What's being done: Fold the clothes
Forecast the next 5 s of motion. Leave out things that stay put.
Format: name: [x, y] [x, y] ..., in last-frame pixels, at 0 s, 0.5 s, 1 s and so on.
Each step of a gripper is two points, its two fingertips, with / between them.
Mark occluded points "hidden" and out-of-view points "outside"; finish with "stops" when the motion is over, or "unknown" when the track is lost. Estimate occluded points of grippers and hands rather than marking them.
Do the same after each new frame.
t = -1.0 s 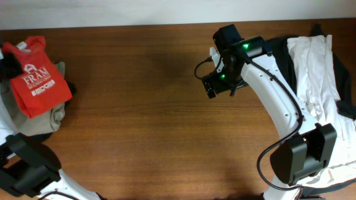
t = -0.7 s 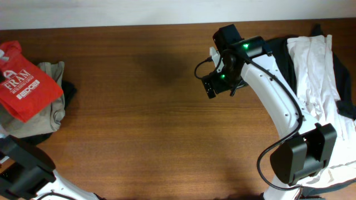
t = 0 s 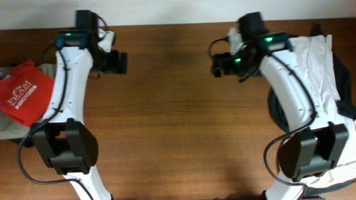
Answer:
robot's left gripper: [93, 65]/[120, 65] [94, 104]/[123, 103] [71, 136]/[109, 137] [71, 137]/[109, 137] [72, 137]/[109, 137] [72, 137]/[109, 137] [71, 145]/[108, 144] [84, 123]/[116, 123] [91, 128]/[121, 128] stops
robot's right gripper: [210, 71]/[236, 71] [242, 93]/[270, 97] [253, 126]/[283, 127] [257, 124]/[288, 124] [246, 123]/[275, 118] stops

